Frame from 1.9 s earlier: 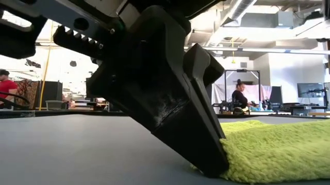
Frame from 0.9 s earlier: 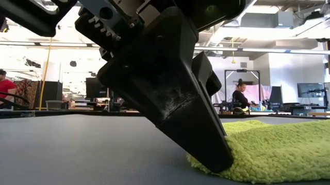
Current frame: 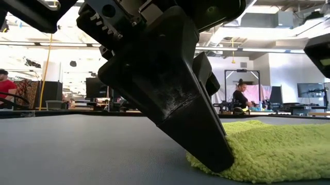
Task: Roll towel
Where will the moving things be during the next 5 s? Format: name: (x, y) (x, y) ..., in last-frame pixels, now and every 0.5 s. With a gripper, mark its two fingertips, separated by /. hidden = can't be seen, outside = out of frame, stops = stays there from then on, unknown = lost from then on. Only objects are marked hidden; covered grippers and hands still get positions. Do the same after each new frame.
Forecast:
lime green towel: (281, 149) (281, 149) (288, 150) (292, 149) (289, 147) (286, 147) (285, 147) (286, 148) (287, 148) (290, 146) (288, 136)
black robot gripper: (224, 169)/(223, 156) (224, 169)/(223, 156) (242, 154)/(235, 152) (256, 125)/(246, 130) (259, 65)/(249, 71) (252, 10)/(241, 16) (256, 49)/(248, 48) (257, 134)/(255, 114) (258, 184)/(259, 154) (256, 174)/(253, 149) (257, 120)/(244, 129)

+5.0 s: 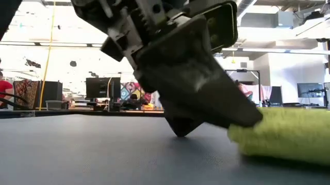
lime green towel: (288, 136) (281, 130) (277, 139) (280, 142) (277, 125) (276, 121) (276, 121) (276, 121) (277, 133) (279, 138) (277, 137)
black robot gripper: (257, 120)/(244, 129) (250, 98)/(239, 108) (231, 117)/(223, 125) (227, 134)/(219, 142) (188, 132)/(185, 132) (233, 28)/(226, 26) (287, 68)/(279, 70) (280, 84)/(273, 86) (264, 111)/(257, 112) (264, 129)/(256, 129) (256, 130)/(248, 130)

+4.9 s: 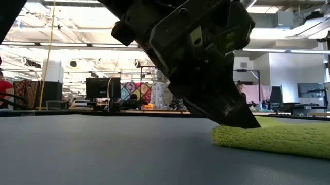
lime green towel: (277, 137) (274, 137) (274, 136) (274, 135) (273, 134) (273, 134) (273, 134) (273, 134) (273, 134) stops
black robot gripper: (258, 131)/(250, 131) (251, 128)/(243, 128) (250, 128)/(243, 128) (248, 127)/(240, 128) (246, 127)/(239, 127) (246, 127)/(239, 127) (246, 127)/(239, 127) (245, 126)/(238, 127) (245, 126)/(238, 128) (241, 127)/(234, 128) (239, 124)/(234, 125)

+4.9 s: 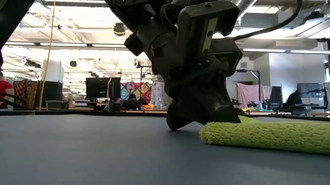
lime green towel: (269, 136) (277, 136) (286, 136) (294, 136) (296, 137) (299, 139) (300, 140) (292, 138) (287, 136) (294, 132) (302, 122)
black robot gripper: (239, 127)/(231, 128) (239, 113)/(244, 111) (239, 99)/(257, 94) (239, 85)/(270, 77) (252, 110)/(277, 97) (264, 136)/(283, 118) (276, 152)/(284, 136) (270, 130)/(261, 131) (259, 121)/(248, 127) (265, 125)/(255, 136) (279, 102)/(270, 115)

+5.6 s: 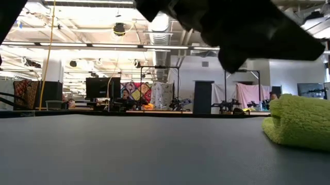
lime green towel: (302, 123) (302, 124) (302, 127) (303, 135) (305, 141) (302, 140) (300, 134) (299, 131) (299, 129) (299, 128) (303, 128)
black robot gripper: (321, 51)/(311, 54) (327, 86)/(324, 87) (329, 107)/(328, 108) (329, 127)/(323, 128) (329, 147)/(326, 145) (328, 140)/(320, 140) (320, 123)/(311, 126) (319, 121)/(311, 124) (318, 118)/(310, 122) (319, 109)/(312, 113) (326, 73)/(323, 76)

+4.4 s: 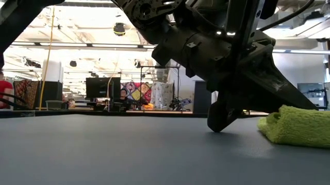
lime green towel: (298, 127) (302, 128) (306, 129) (309, 131) (311, 133) (311, 135) (309, 134) (304, 134) (302, 133) (304, 132) (305, 136)
black robot gripper: (318, 116)/(309, 120) (324, 80)/(321, 83) (329, 51)/(329, 53) (329, 59)/(329, 59) (329, 110)/(329, 98) (323, 132)/(319, 118) (311, 125)/(301, 125) (296, 119)/(284, 129) (281, 85)/(270, 82) (280, 58)/(272, 35) (297, 101)/(289, 71)

